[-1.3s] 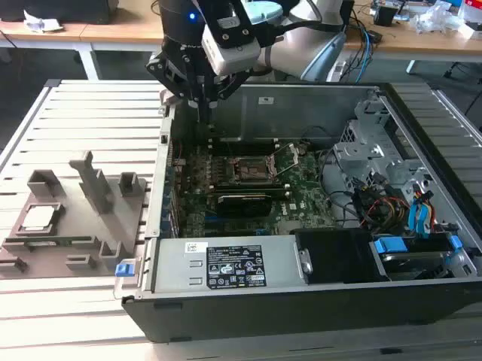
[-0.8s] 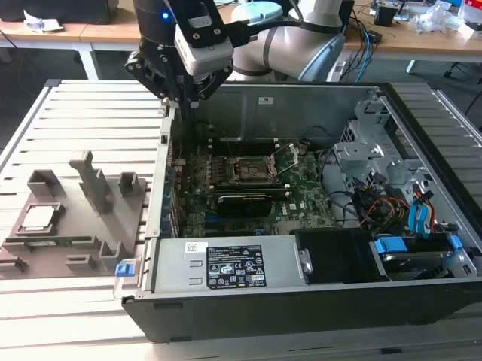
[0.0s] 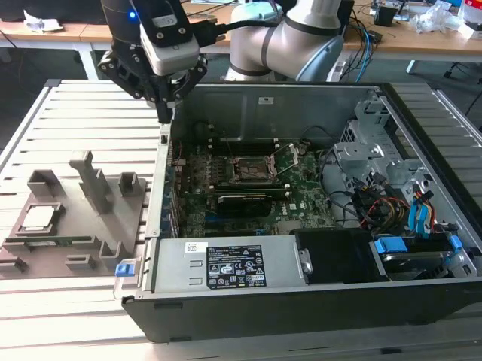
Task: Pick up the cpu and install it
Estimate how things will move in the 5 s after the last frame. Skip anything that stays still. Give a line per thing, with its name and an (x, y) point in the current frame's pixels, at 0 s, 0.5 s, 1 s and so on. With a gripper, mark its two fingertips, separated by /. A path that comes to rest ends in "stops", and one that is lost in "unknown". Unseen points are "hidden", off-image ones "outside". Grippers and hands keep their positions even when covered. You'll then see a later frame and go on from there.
gripper: (167, 126)/(167, 126) (152, 126)/(151, 126) (140, 126)/(139, 126) (129, 126)/(129, 126) (119, 126)/(119, 126) (110, 126)/(110, 126) (99, 126)/(98, 126) (92, 122)/(91, 122) (76, 119)/(75, 119) (62, 118)/(62, 118) (48, 117)/(48, 117)

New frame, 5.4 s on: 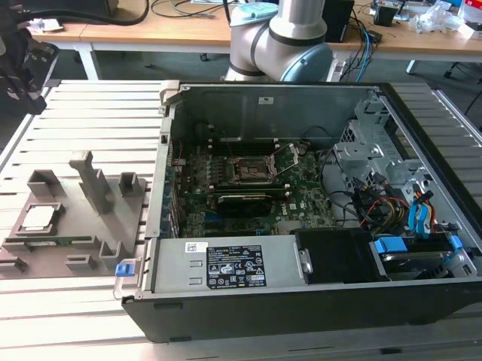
gripper: (39, 116)/(38, 116) (28, 116)/(28, 116) (20, 116)/(20, 116) (9, 116)/(9, 116) (7, 116)/(7, 116) (4, 120)/(3, 119) outside outside outside outside (8, 126)/outside

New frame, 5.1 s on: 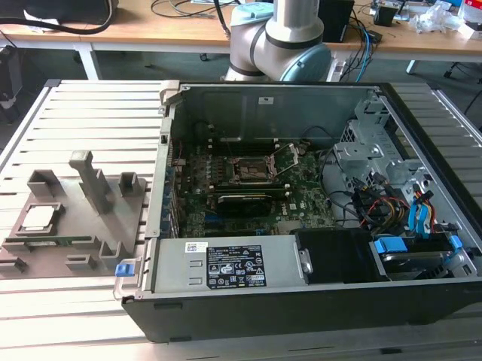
gripper: (11, 125)/outside (15, 125)/outside (18, 124)/outside (20, 129)/outside (23, 133)/outside (26, 137)/outside (27, 140)/outside (30, 143)/outside (31, 146)/outside (33, 149)/outside (35, 151)/outside

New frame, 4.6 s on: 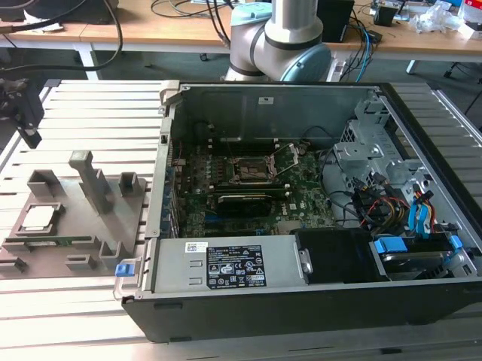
gripper: (34, 149)/outside (35, 152)/outside (37, 155)/outside (39, 159)/(0, 158) (41, 162)/(2, 161) (43, 164)/(4, 164) (44, 166)/(6, 166) (45, 168)/(7, 167) (47, 170)/(9, 169) (48, 172)/(11, 172) (50, 174)/(12, 174)

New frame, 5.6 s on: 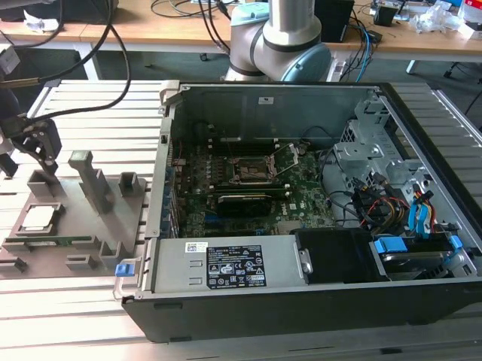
gripper: (51, 176)/(14, 176) (53, 179)/(16, 179) (54, 181)/(18, 180) (55, 182)/(19, 182) (57, 185)/(21, 185) (58, 187)/(23, 187) (59, 189)/(25, 189) (61, 191)/(26, 191) (61, 192)/(27, 192) (63, 195)/(29, 195) (64, 197)/(31, 197)

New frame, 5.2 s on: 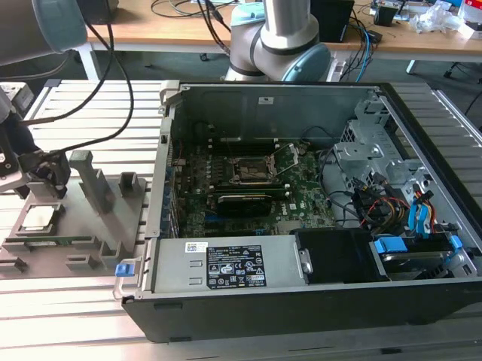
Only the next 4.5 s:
gripper: (63, 199)/(29, 199) (53, 209)/(19, 209) (53, 215)/(18, 216) (54, 219)/(19, 221) (56, 222)/(21, 224) (53, 223)/(26, 224) (53, 223)/(26, 224) (53, 223)/(26, 225) (51, 221)/(24, 222) (49, 218)/(22, 220)

